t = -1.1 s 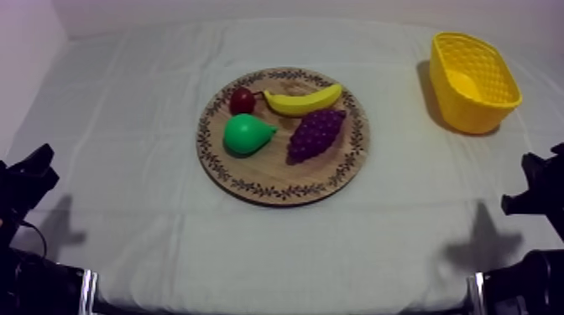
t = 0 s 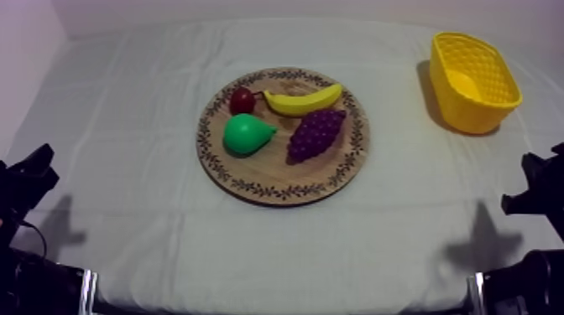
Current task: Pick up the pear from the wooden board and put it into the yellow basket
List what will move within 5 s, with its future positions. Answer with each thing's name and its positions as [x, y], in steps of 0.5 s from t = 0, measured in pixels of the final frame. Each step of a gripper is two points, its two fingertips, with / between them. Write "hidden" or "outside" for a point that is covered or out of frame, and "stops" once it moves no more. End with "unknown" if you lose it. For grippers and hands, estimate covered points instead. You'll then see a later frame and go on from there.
robot's right gripper: [520, 156]/[520, 156] [520, 156]/[520, 156] [528, 135]/[528, 135] [542, 28]/[542, 28] outside [374, 8]/[378, 4] [326, 56]/[347, 21] [277, 91]/[300, 48] [249, 128]/[270, 90] [238, 146]/[259, 110] [242, 153]/[256, 128]

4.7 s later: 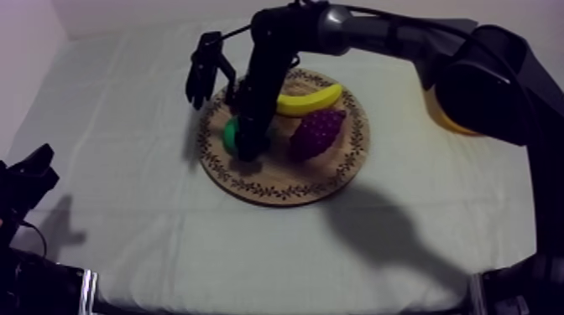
green toy pear: [246, 136] [250, 131] hidden hidden [486, 15] [475, 56] [465, 88] [458, 91] [458, 94] stops
robot's right gripper: [238, 153]/[258, 118] [247, 148]/[260, 124] [292, 81]/[309, 60] outside [457, 22]/[481, 22] [456, 50]/[481, 52] [459, 41]/[497, 46] [483, 26]/[519, 31] [541, 61]/[552, 63] [524, 133]/[525, 133] [508, 157]/[508, 157]

